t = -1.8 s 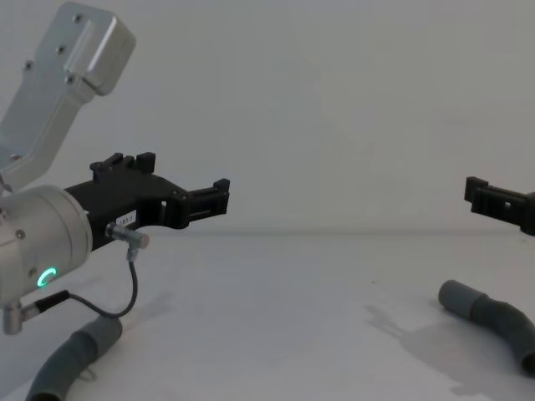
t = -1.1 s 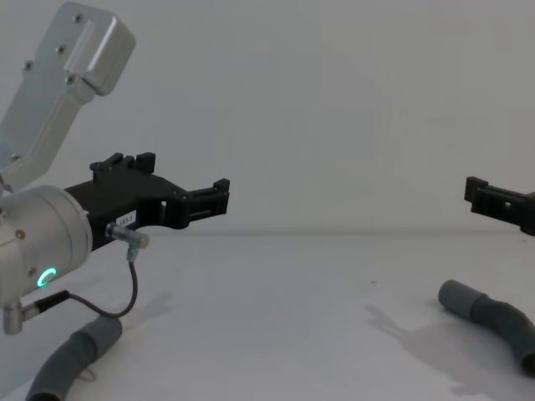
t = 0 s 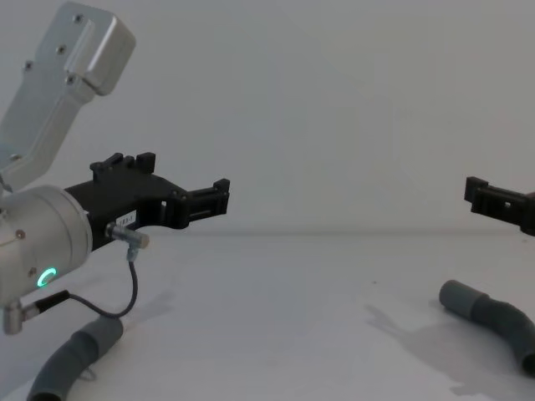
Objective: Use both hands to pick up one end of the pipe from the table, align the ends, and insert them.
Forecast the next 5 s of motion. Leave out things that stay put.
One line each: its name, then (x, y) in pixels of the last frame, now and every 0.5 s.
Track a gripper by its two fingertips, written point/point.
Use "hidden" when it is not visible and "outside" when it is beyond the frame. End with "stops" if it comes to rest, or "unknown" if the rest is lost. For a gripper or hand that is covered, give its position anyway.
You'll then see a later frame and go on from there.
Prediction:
left gripper: (222, 195)/(147, 165) (216, 201)/(140, 171) (210, 207)/(133, 177) (173, 234)/(89, 211) (128, 267)/(36, 252) (121, 291)/(29, 282) (125, 312)/(31, 302) (123, 322)/(30, 312) (120, 330)/(28, 321) (123, 338)/(33, 329) (129, 344)/(40, 334)

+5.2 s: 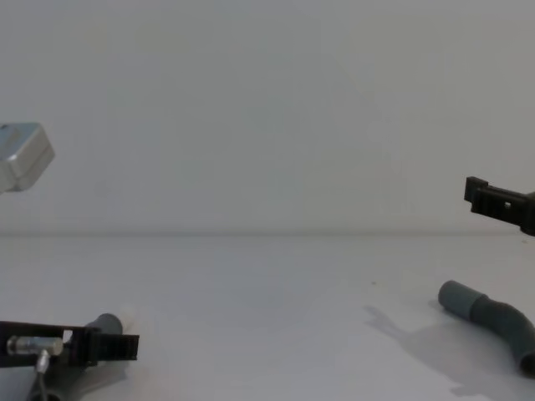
left gripper: (131, 347)/(43, 337) (118, 348)/(59, 340) (104, 348)/(75, 344) stops
right gripper: (472, 191)/(533, 174) (472, 191)/(533, 174) (472, 191)/(533, 174) (472, 191)/(533, 174) (472, 191)/(533, 174) (472, 192)/(533, 174) (471, 209)/(533, 190) (479, 252)/(533, 233) (496, 291)/(533, 269) (492, 296)/(533, 273) (490, 307)/(533, 283)

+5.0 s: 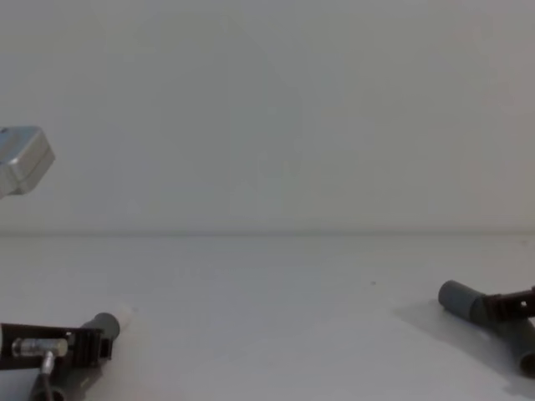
gray hose with white connector: (78, 353) (78, 353) (78, 353) (78, 353) (78, 353) (78, 353) (81, 347) (90, 332) (99, 315) (111, 282) (120, 266)
gray hose with open socket: (496, 320) (496, 320) (496, 320) (496, 320) (496, 320) (495, 321) (492, 322) (487, 319) (482, 315) (488, 314) (505, 328)
left gripper: (104, 348)/(75, 344) (104, 348)/(75, 344) (104, 348)/(75, 344) (104, 348)/(75, 344) (104, 348)/(75, 344) (104, 348)/(75, 344) (108, 343)/(78, 339) (117, 330)/(86, 325) (126, 315)/(95, 307) (143, 282)/(109, 269) (154, 267)/(120, 250)
right gripper: (490, 307)/(533, 283) (486, 323)/(533, 297) (471, 336)/(533, 309) (466, 340)/(533, 312) (468, 339)/(533, 313) (483, 336)/(524, 318) (492, 332)/(513, 319) (488, 327)/(509, 315) (482, 322)/(504, 311) (491, 325)/(512, 309) (513, 343)/(527, 321)

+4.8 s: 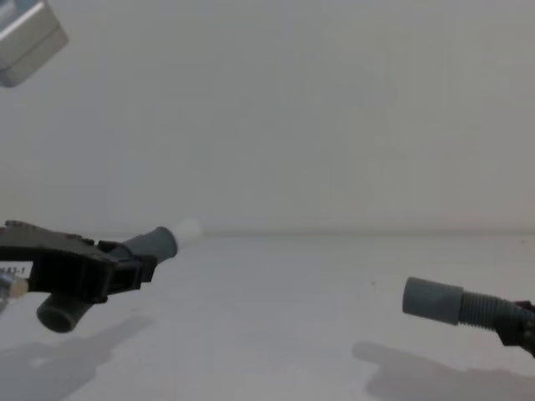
gray hose with white connector: (114, 268) (129, 262) (154, 270) (189, 294) (219, 317) (245, 331) (264, 336) (278, 338) (284, 342) (294, 339) (296, 338)
gray hose with open socket: (496, 318) (519, 342) (532, 349) (533, 342) (533, 348) (533, 355) (533, 360) (533, 362) (533, 355) (533, 355) (533, 366)
left gripper: (147, 269)/(112, 253) (163, 264)/(132, 245) (188, 275)/(160, 250) (220, 303)/(195, 272) (249, 329)/(226, 294) (272, 346)/(249, 310) (291, 352)/(269, 315) (304, 355)/(283, 317) (309, 360)/(289, 322) (320, 355)/(297, 319) (323, 355)/(298, 317)
right gripper: (504, 332)/(524, 312) (526, 359)/(532, 334) (533, 367)/(533, 340) (533, 361)/(533, 332) (533, 367)/(533, 336) (533, 374)/(533, 343) (533, 379)/(533, 347) (533, 381)/(533, 349) (533, 374)/(533, 341) (533, 374)/(533, 341) (533, 384)/(533, 351)

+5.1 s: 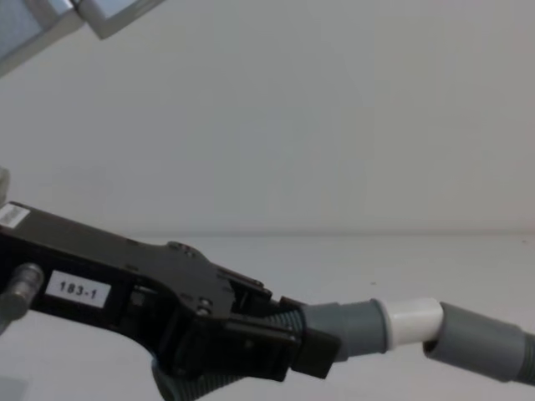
gray hose with white connector: (296, 338) (286, 358) (293, 368) (293, 376) (287, 382) (280, 389) (267, 397) (264, 399) (265, 399) (272, 399) (275, 399)
gray hose with open socket: (533, 368) (533, 361) (533, 339) (533, 332) (533, 333) (533, 337) (533, 351) (533, 372) (533, 378) (533, 369) (533, 368)
left gripper: (323, 355)/(298, 317) (310, 377)/(288, 336) (323, 381)/(299, 340) (326, 386)/(300, 343) (321, 390)/(295, 346) (315, 396)/(288, 351) (306, 399)/(278, 363) (300, 399)/(274, 367) (300, 399)/(275, 371) (304, 399)/(280, 375) (307, 399)/(283, 376)
right gripper: (533, 387)/(533, 353) (533, 378)/(533, 345) (533, 357)/(533, 322) (533, 350)/(533, 314) (533, 352)/(533, 315) (533, 356)/(533, 318) (533, 370)/(533, 332) (533, 391)/(533, 353) (533, 396)/(533, 359) (533, 388)/(533, 350) (533, 386)/(533, 348)

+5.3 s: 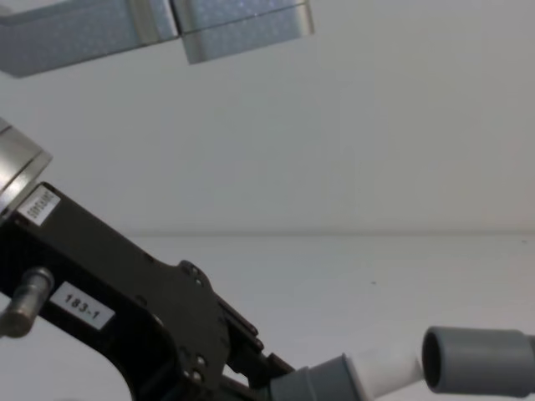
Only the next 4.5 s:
gray hose with white connector: (276, 399) (268, 399) (260, 399) (258, 399) (264, 399) (269, 399) (271, 399) (273, 399) (276, 399) (279, 399)
gray hose with open socket: (533, 370) (533, 377) (533, 384) (533, 389) (533, 392) (533, 392) (530, 394) (529, 396) (530, 398) (531, 399)
left gripper: (308, 399)/(283, 376) (299, 399)/(275, 383) (290, 399)/(267, 389) (287, 399)/(265, 394) (293, 399)/(271, 395) (297, 399)/(275, 399) (298, 399)/(277, 399) stops
right gripper: (533, 388)/(533, 351) (533, 393)/(533, 358) (533, 398)/(533, 365) (533, 399)/(533, 371) (533, 399)/(533, 374) (533, 399)/(533, 374) (533, 399)/(533, 375) (533, 399)/(533, 379) (533, 399)/(533, 383) (533, 399)/(533, 387)

